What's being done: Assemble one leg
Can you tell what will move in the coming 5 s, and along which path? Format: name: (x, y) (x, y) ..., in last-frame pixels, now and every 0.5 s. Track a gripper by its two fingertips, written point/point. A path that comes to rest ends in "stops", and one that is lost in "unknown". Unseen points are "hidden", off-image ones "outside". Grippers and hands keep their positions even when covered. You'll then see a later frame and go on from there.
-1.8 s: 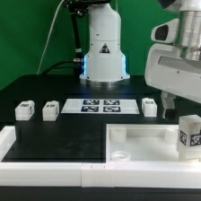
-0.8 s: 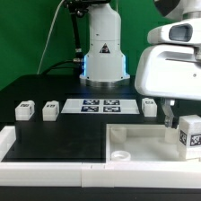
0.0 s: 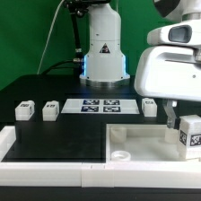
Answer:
gripper: (176, 127)/outside (187, 128)/outside (182, 127)/outside (179, 126)/(192, 132) (179, 126)/(190, 131) (171, 122)/outside (175, 123)/outside (177, 123)/outside (179, 127)/outside (178, 128)/outside (174, 125)/outside

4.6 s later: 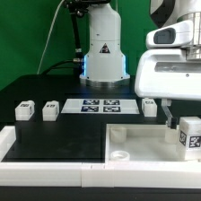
gripper: (178, 128)/outside (172, 124)/outside (163, 124)/outside (162, 124)/outside (172, 123)/outside (183, 123)/(199, 124) (175, 121)/(194, 125) (182, 123)/(194, 128) (181, 120)/(193, 130) (181, 120)/outside (178, 123)/outside

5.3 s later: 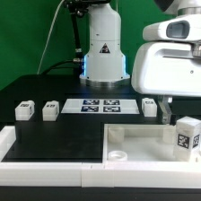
gripper: (174, 124)/outside (176, 124)/outside (176, 126)/(199, 124) (181, 126)/outside (182, 129)/outside (186, 128)/(199, 128) (181, 128)/(199, 131) (180, 127)/(196, 131) (181, 125)/(188, 131) (174, 125)/(197, 135) (170, 126)/outside

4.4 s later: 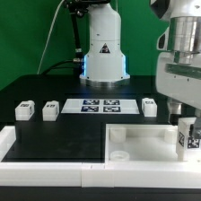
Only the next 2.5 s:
white square tabletop: (155, 148) (155, 148) (155, 148) (153, 146) stops
gripper: (179, 125)/(193, 134) (171, 126)/outside (169, 128)/outside (173, 130)/outside (181, 131)/(199, 132) (174, 130)/(193, 133)

